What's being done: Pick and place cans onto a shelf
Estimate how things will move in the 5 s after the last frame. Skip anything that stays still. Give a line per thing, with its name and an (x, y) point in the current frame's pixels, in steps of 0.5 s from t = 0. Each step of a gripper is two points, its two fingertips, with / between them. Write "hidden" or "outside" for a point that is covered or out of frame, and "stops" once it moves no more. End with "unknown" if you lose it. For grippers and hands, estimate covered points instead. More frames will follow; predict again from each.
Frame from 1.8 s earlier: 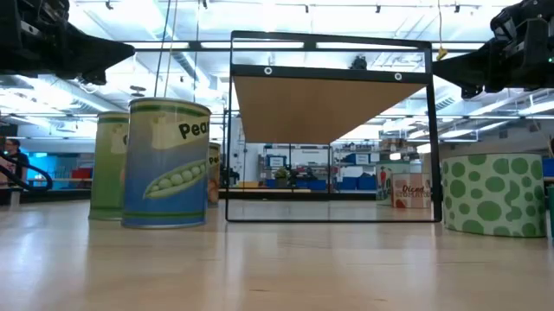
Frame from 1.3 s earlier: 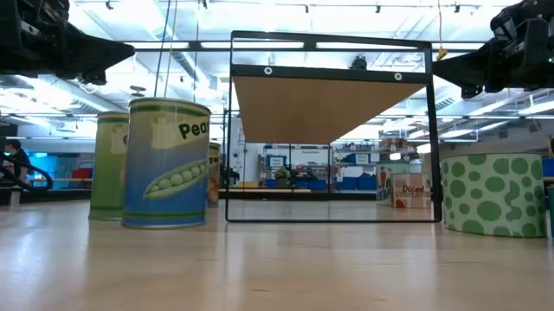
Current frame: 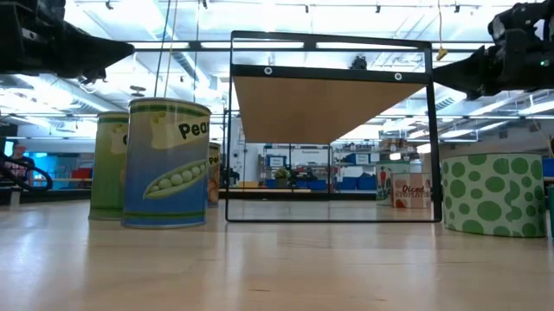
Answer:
robot's left gripper: (134, 51)/(133, 51) (137, 36)/(137, 35) (133, 22)/(133, 21) (132, 20)/(132, 19) (137, 40)/(133, 20) (136, 31)/(135, 11) (142, 43)/(144, 10) stops
robot's right gripper: (424, 77)/(423, 78) (437, 23)/(436, 25) (444, 37)/(443, 40) (445, 33)/(444, 36) (421, 51)/(421, 52) (404, 65)/(404, 66) (384, 103)/(390, 108) (376, 120)/(393, 129) (382, 146)/(392, 149) (379, 153)/(385, 155) (386, 164)/(391, 164)

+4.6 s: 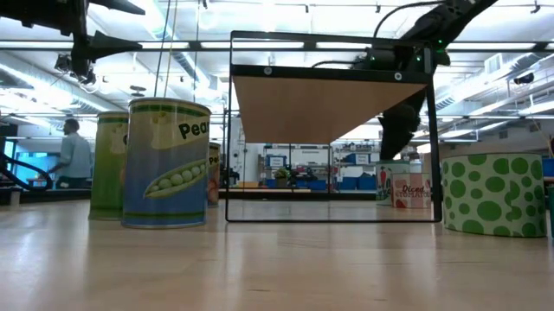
white and green can: (392, 182) (392, 182) (396, 179) (402, 171) (375, 119) hidden hidden hidden hidden hidden hidden
robot's right gripper: (383, 158)/(389, 161) (385, 166)/(390, 165) (386, 180)/(389, 179) (393, 168)/(397, 166) (366, 111)/(376, 115) (328, 86)/(340, 95) (311, 99)/(325, 104) (310, 110)/(323, 114) (305, 108)/(320, 113) (303, 106)/(318, 113) (291, 67)/(305, 79)

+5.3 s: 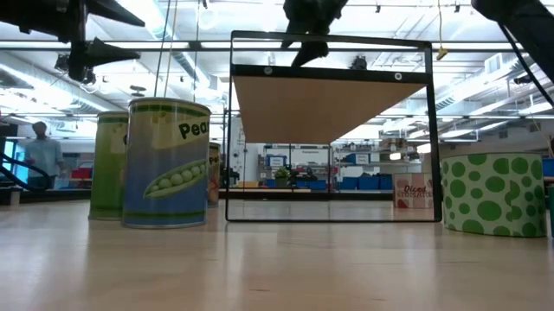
robot's left gripper: (141, 57)/(146, 26) (148, 81)/(152, 53) (153, 82)/(159, 61) (151, 102)/(160, 89) (154, 130)/(163, 120) (165, 129)/(177, 121) (164, 130)/(178, 120) (176, 109)/(191, 96) (181, 100)/(197, 86) stops
robot's right gripper: (283, 46)/(292, 66) (320, 14)/(324, 32) outside/(348, 14) (354, 17)/(363, 34) (384, 53)/(392, 66) (404, 100)/(412, 111) (409, 133)/(416, 141) (410, 140)/(411, 142) (408, 147)/(414, 149) (407, 159)/(410, 161) (398, 163)/(397, 167)

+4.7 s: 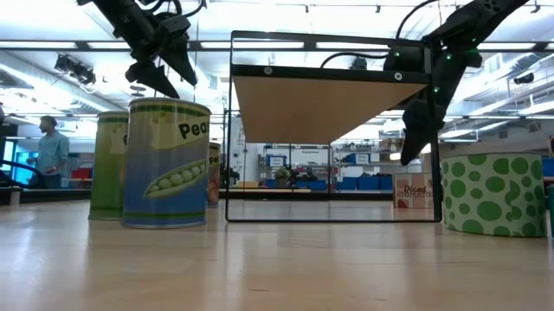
diced tomatoes can: (413, 191) (413, 191) (414, 191) (414, 189) (390, 139) hidden hidden hidden hidden hidden hidden
robot's right gripper: (402, 161)/(403, 164) (399, 162)/(395, 167) (407, 184)/(400, 185) (411, 196)/(404, 196) (388, 142)/(383, 145) (342, 96)/(347, 104) (316, 107)/(324, 115) (308, 106)/(319, 113) (315, 107)/(325, 113) (327, 113)/(334, 116) (350, 90)/(354, 97)

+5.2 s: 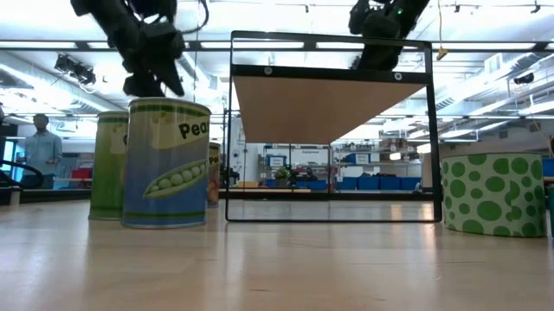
robot's left gripper: (172, 114)/(184, 98) (170, 152)/(173, 143) (178, 138)/(175, 132) (181, 149)/(180, 142) (181, 155)/(179, 145) (171, 156)/(174, 146) (170, 140)/(165, 128) (155, 158)/(143, 150) (176, 156)/(165, 150) (184, 163)/(171, 159) (176, 161)/(170, 160)
robot's right gripper: (357, 79)/(361, 88) (368, 79)/(373, 89) (371, 80)/(377, 90) (370, 80)/(376, 90) (369, 79)/(375, 90) (368, 79)/(375, 89) (368, 79)/(375, 90) (362, 76)/(370, 87) stops

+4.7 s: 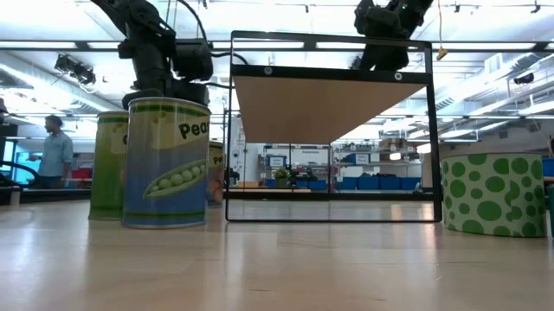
robot's left gripper: (182, 165)/(170, 162) (178, 143)/(181, 140) (218, 93)/(237, 83) (254, 93)/(273, 83) (261, 101)/(278, 91) (269, 96)/(287, 86) (274, 90)/(288, 83) (266, 69)/(277, 56) (272, 76)/(268, 74) (272, 83)/(272, 84) (270, 87)/(270, 87)

